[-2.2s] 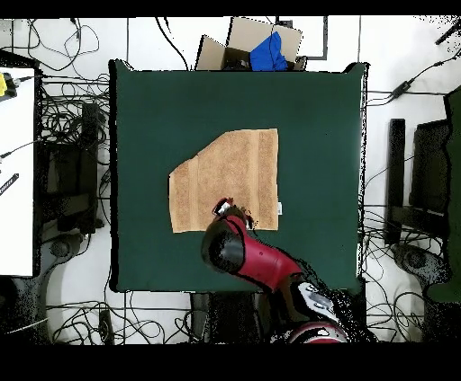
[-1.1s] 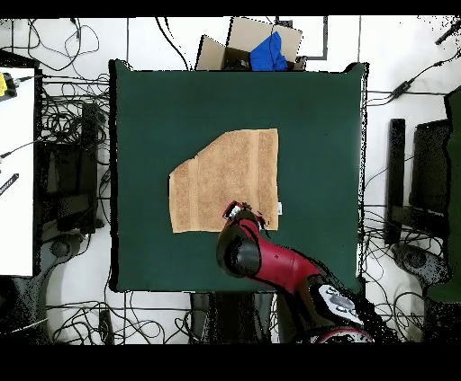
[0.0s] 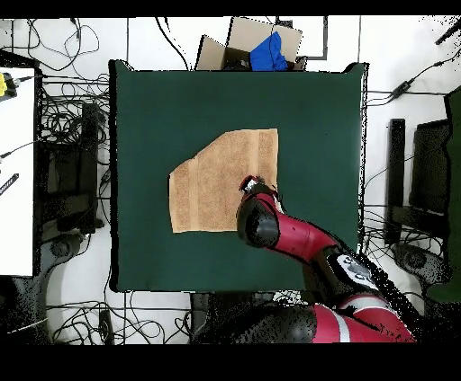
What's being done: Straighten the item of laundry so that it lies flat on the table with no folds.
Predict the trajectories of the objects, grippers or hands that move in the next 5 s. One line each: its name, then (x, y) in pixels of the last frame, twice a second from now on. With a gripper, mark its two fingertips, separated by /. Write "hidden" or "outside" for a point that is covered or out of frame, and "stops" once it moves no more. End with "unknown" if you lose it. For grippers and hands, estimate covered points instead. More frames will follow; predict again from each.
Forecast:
gripper: (261, 178)/(261, 178) (254, 187)/(254, 187) (254, 201)/(254, 201) (262, 215)/(262, 215) (263, 215)/(263, 215) (263, 215)/(263, 215) (264, 215)/(264, 215) (266, 216)/(266, 216) (266, 216)/(266, 216) (266, 216)/(266, 216) (270, 217)/(270, 217)

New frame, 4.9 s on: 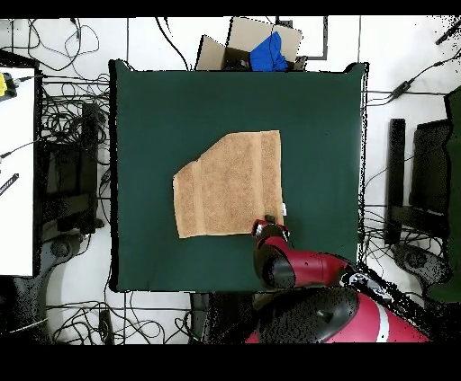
tan hand towel: (232, 187) (241, 192) (250, 198) (254, 200) (266, 207) (278, 214) (283, 218) stops
gripper: (268, 217)/(268, 217) (280, 220)/(280, 220) (291, 224)/(291, 224) (295, 226)/(295, 226) (307, 234)/(307, 234) (318, 243)/(318, 243) (322, 246)/(322, 246) (323, 247)/(336, 251) (322, 248)/(335, 251) (315, 246)/(327, 249) (301, 241)/(313, 245)

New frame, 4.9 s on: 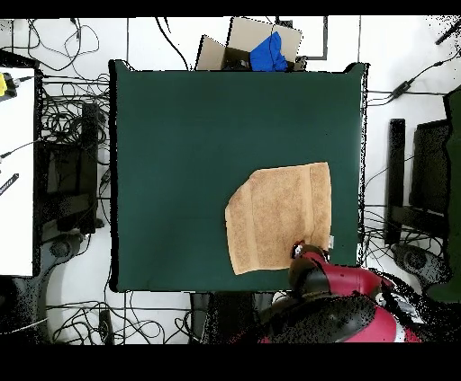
gripper: (307, 243)/(320, 247) (293, 240)/(306, 244) (289, 242)/(302, 246) (288, 244)/(300, 249) (286, 245)/(299, 250) (284, 241)/(296, 246) (277, 234)/(289, 239) (269, 225)/(281, 230) (264, 221)/(276, 227) (261, 222)/(271, 226) (261, 219)/(261, 219)

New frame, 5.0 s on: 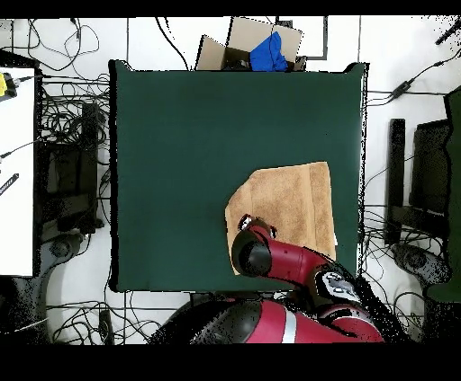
tan hand towel: (282, 218) (282, 218) (282, 218) (282, 218) (282, 218) (282, 218) (282, 218) (282, 218) (284, 219) (287, 220) (290, 222)
gripper: (260, 219)/(260, 219) (259, 219)/(259, 219) (255, 221)/(255, 221) (255, 221)/(255, 221) (255, 221)/(255, 221) (255, 221)/(255, 221) (255, 221)/(255, 221) (256, 222)/(256, 222) (257, 223)/(257, 223) (262, 226)/(262, 226) (265, 227)/(265, 227)

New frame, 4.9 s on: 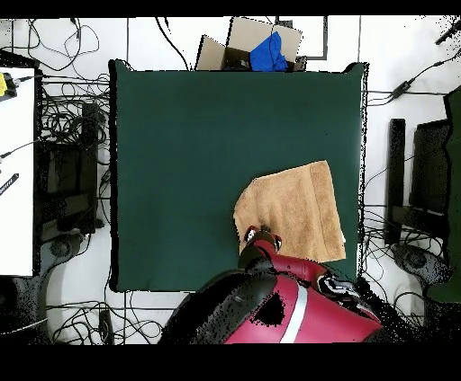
tan hand towel: (290, 221) (292, 223) (298, 226) (300, 227) stops
gripper: (265, 227)/(265, 227) (267, 229)/(267, 229) (275, 235)/(275, 235) (279, 239)/(279, 239) (278, 239)/(283, 241) (277, 241)/(289, 246) (271, 255)/(283, 260) (267, 252)/(280, 259) (262, 237)/(274, 244) (249, 228)/(260, 236) (236, 216)/(247, 224)

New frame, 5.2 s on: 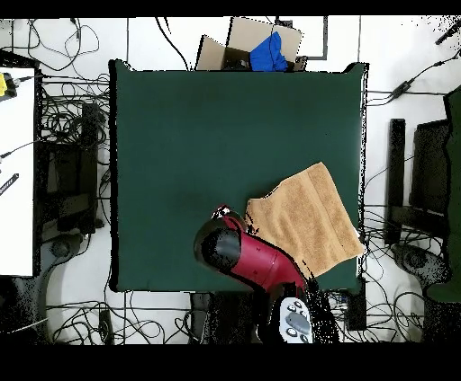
gripper: (235, 211)/(246, 220) (242, 198)/(253, 208) (251, 183)/(262, 193) (250, 181)/(260, 191) (256, 189)/(264, 201) (267, 199)/(274, 212) (269, 192)/(275, 205) (264, 172)/(269, 186) (260, 161)/(266, 174) (258, 170)/(263, 182) (250, 181)/(255, 193)

